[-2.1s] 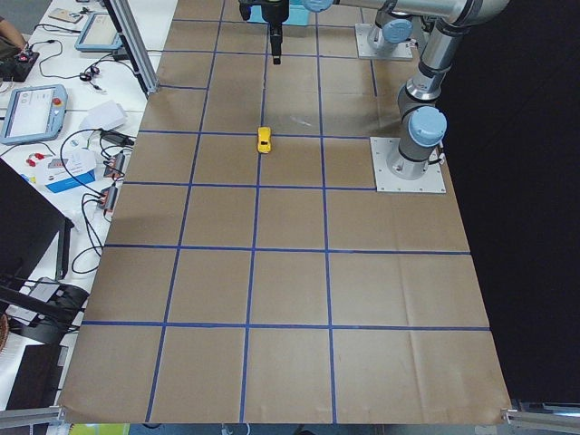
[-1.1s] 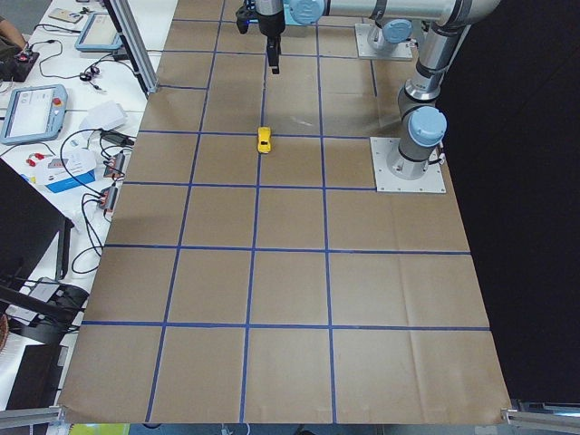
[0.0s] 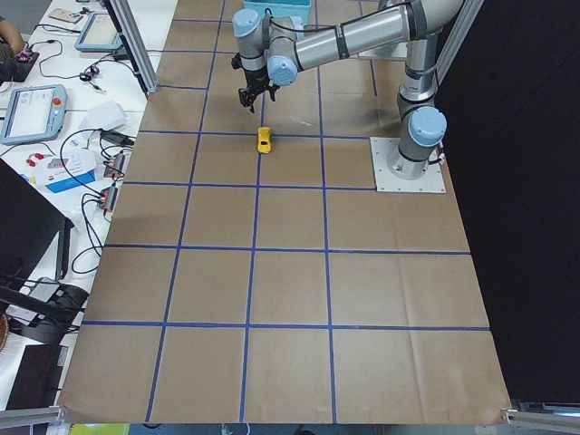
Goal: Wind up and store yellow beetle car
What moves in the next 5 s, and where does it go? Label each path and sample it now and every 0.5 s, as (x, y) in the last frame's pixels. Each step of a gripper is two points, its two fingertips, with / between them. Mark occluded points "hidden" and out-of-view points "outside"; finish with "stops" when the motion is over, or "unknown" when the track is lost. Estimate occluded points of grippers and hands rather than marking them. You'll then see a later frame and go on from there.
yellow beetle toy car: (264, 140) (264, 140) (264, 140) (262, 140) (261, 140) (260, 141) (259, 144) (259, 148) (260, 150) stops
robot's left gripper: (254, 112)/(273, 102) (253, 123)/(273, 119) (252, 130)/(272, 128) (254, 135)/(271, 135) (257, 137)/(267, 136) (257, 137)/(267, 136) (256, 141)/(266, 141) (256, 144)/(266, 144) (257, 148)/(267, 147) stops

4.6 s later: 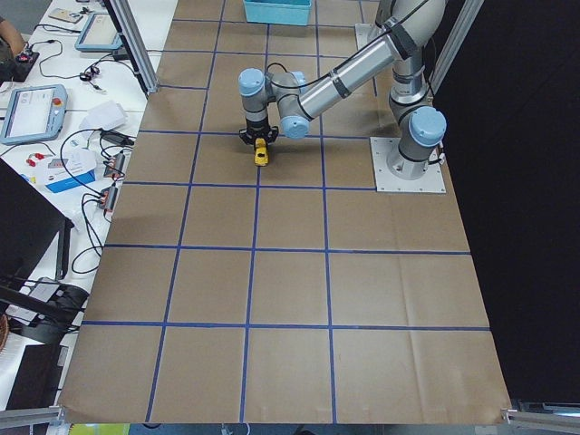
yellow beetle toy car: (261, 152) (261, 154) (261, 156) (261, 157) (261, 160) (260, 162) (260, 166) (260, 169) (260, 172) (260, 175) (260, 179)
robot's left gripper: (258, 148)/(268, 147) (258, 149)/(268, 148) (258, 150)/(268, 149) (257, 154)/(267, 153) (257, 159)/(267, 158) (257, 159)/(267, 158) (256, 161)/(267, 161) (256, 163)/(267, 162) (256, 168)/(267, 167) (256, 170)/(267, 170) (257, 173)/(267, 173)

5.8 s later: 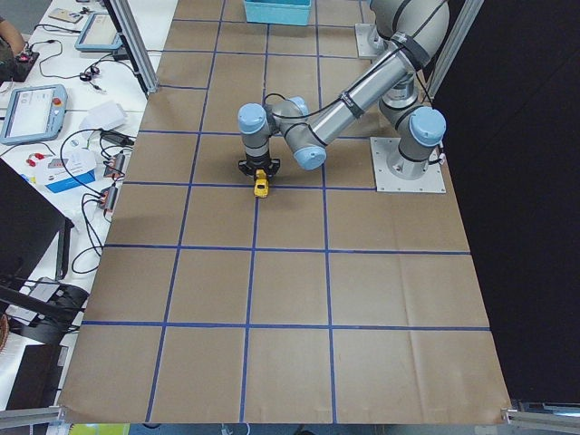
yellow beetle toy car: (261, 184) (262, 184) (263, 172) hidden hidden hidden (270, 70) hidden hidden (270, 64) (270, 64)
robot's left gripper: (258, 180)/(268, 179) (255, 182)/(270, 181) (249, 180)/(274, 179) (249, 178)/(274, 177) (250, 178)/(274, 177) (250, 177)/(274, 176) (252, 170)/(276, 168) (259, 134)/(283, 128) (262, 76)/(285, 65) (258, 64)/(273, 50) (263, 55)/(265, 37)

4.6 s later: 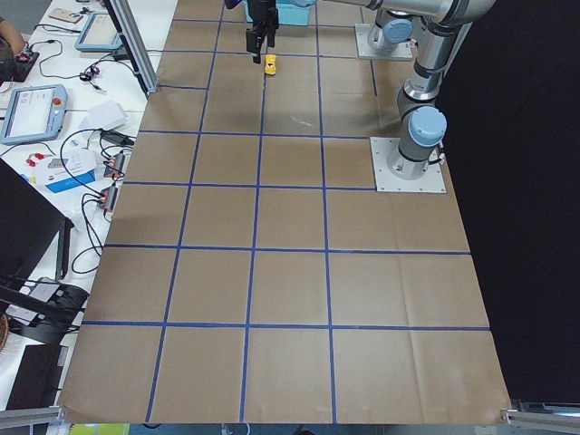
robot's left gripper: (258, 63)/(271, 48) (263, 56)/(265, 37) (261, 69)/(260, 49) (263, 67)/(264, 48) (278, 63)/(275, 45) (279, 62)/(277, 45) (275, 63)/(273, 45) (274, 64)/(272, 46) (272, 62)/(269, 43) (270, 64)/(268, 45) (268, 66)/(265, 47)
robot's right gripper: outside (281, 2)/outside (276, 25)/(258, 21) (276, 49)/(257, 47) (277, 64)/(259, 63) (275, 67)/(262, 66) (270, 58)/(260, 57) (263, 17)/(253, 13) outside outside outside

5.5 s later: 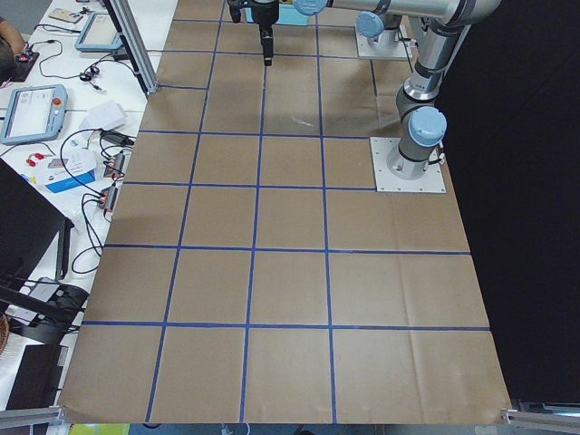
robot's right gripper: (287, 4)/outside (286, 7)/outside outside outside outside outside outside stops

